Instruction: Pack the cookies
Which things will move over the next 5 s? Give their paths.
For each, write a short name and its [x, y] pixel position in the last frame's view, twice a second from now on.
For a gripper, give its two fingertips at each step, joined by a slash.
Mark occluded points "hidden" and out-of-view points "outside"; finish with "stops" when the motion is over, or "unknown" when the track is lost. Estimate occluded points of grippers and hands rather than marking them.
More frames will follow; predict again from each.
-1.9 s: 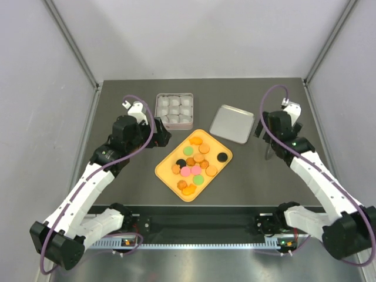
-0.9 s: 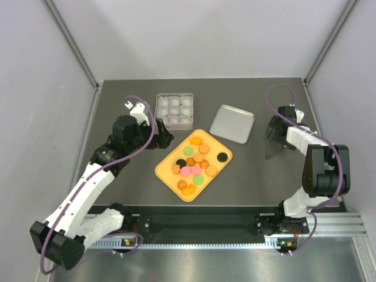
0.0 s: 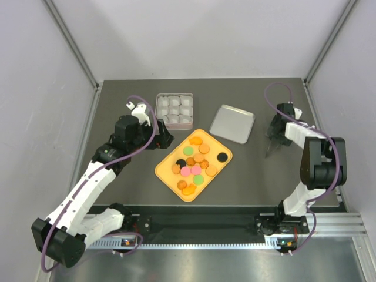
metal tongs: [274, 140] [274, 123] [238, 131] [209, 156] [200, 166] [196, 168] [194, 170] [195, 169] [197, 138] [203, 111] [201, 99]
orange flower-shaped cookie: [176, 169] [176, 169] [176, 169] [176, 169] [176, 169] [176, 169] [176, 169] [176, 167] [177, 133] [187, 106] [189, 94]
robot's left gripper: [154, 137]/[173, 137] [154, 138]/[173, 138] [151, 138]/[170, 137] [139, 130]/[160, 126] [135, 126]/[156, 122] [135, 127]/[155, 123] [136, 129]/[156, 125] [136, 130]/[156, 126] [136, 132]/[156, 128] [138, 134]/[158, 130] [139, 134]/[159, 130]
robot's right gripper: [272, 137]/[283, 143] [269, 124]/[281, 128] [234, 133]/[245, 132] [208, 162]/[216, 158] [197, 175]/[204, 170] [194, 175]/[200, 170] [194, 177]/[199, 172] [195, 174]/[199, 172] [197, 149]/[200, 148] [204, 107]/[208, 107] [200, 104]/[203, 103]

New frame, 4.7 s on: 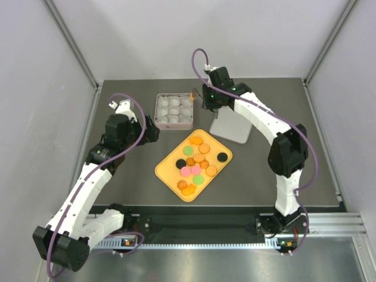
metal tongs: [205, 102] [199, 97] [197, 100] [196, 102] [196, 103] [200, 114] [206, 135] [211, 161] [212, 162] [213, 165] [213, 166]
robot's right gripper: [203, 107]/[207, 106] [198, 103]/[201, 103] [196, 106]/[199, 106] [195, 108]/[198, 108] [194, 109]/[200, 108] [197, 108]/[203, 107] [201, 146]/[207, 143] [209, 167]/[215, 163] [211, 170]/[219, 165] [212, 172]/[220, 167] [213, 173]/[222, 168]

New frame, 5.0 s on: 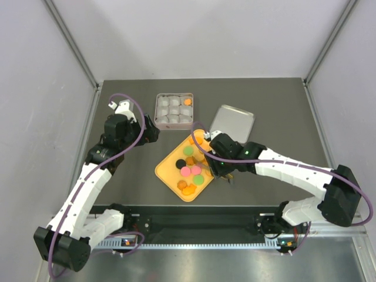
metal tongs: [213, 166] [214, 165] [215, 158] [206, 132] [193, 113] [186, 109] [184, 110] [182, 109] [182, 109] [196, 115] [216, 133]
round orange cookie: [199, 157] [200, 156] [202, 149] [193, 122] [183, 101] [177, 98] [176, 99] [175, 101] stops
robot's right gripper: [213, 173]/[221, 168] [214, 171]/[220, 168] [216, 165]/[222, 163] [205, 135]/[211, 133] [192, 117]/[198, 115] [185, 113]/[191, 111] [183, 114]/[188, 112] [180, 114]/[188, 112] [178, 114]/[187, 112] [188, 104]/[198, 101] [217, 143]/[227, 140]

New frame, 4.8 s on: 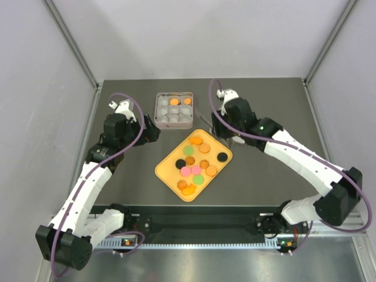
metal tongs: [216, 125] [217, 152] [216, 155] [216, 156] [216, 156] [196, 124] [177, 113] [172, 108] [171, 109] [173, 114] [173, 114]
round orange cookie: [204, 148] [204, 148] [204, 148] [205, 147] [205, 147] [182, 112] [167, 100] [161, 93] [160, 94] [163, 99] [163, 101]
robot's right gripper: [213, 130]/[222, 128] [216, 159]/[225, 155] [215, 162]/[223, 158] [215, 162]/[223, 159] [217, 162]/[223, 159] [195, 128]/[201, 125] [176, 116]/[181, 114] [171, 113]/[176, 111] [169, 112]/[174, 111] [172, 118]/[177, 116] [171, 117]/[178, 115]

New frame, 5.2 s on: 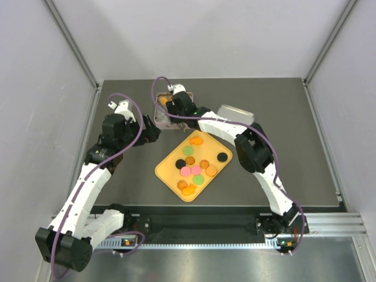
metal tongs: [173, 114] [173, 109] [187, 100] [227, 144] [235, 163] [236, 167] [234, 166] [233, 167] [230, 165] [229, 157] [218, 136]
round black cookie: [222, 157] [222, 157] [222, 157] [222, 157] [222, 157] [222, 157] [222, 157] [222, 157] [220, 157] [218, 150] [207, 128]
robot's right gripper: [170, 117]/[178, 115] [170, 113]/[178, 110] [186, 106]/[194, 103] [225, 150]/[234, 148] [235, 169]/[245, 167] [234, 172]/[244, 170] [232, 172]/[241, 169] [232, 173]/[241, 170] [230, 171]/[238, 168] [230, 163]/[237, 160] [218, 139]/[224, 137]

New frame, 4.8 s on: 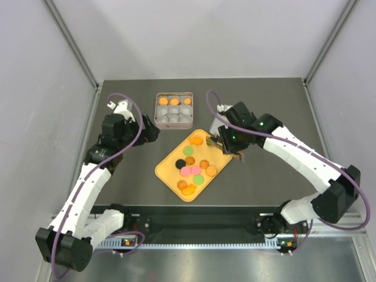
metal tongs: [225, 147] [202, 110] [194, 109] [192, 110] [192, 112] [192, 114] [192, 114] [192, 116] [192, 117] [198, 122] [212, 136]
round black cookie: [214, 139] [192, 101] [187, 102] [187, 103] [186, 105] [186, 106] [187, 107] [186, 108] stops
robot's right gripper: [225, 151]/[232, 149] [202, 115]/[208, 113] [193, 114]/[199, 113] [193, 115]/[198, 113] [193, 118]/[198, 117] [192, 119]/[198, 118] [192, 119]/[198, 118] [191, 121]/[197, 120] [190, 122]/[198, 119] [191, 117]/[199, 114] [209, 129]/[218, 126]

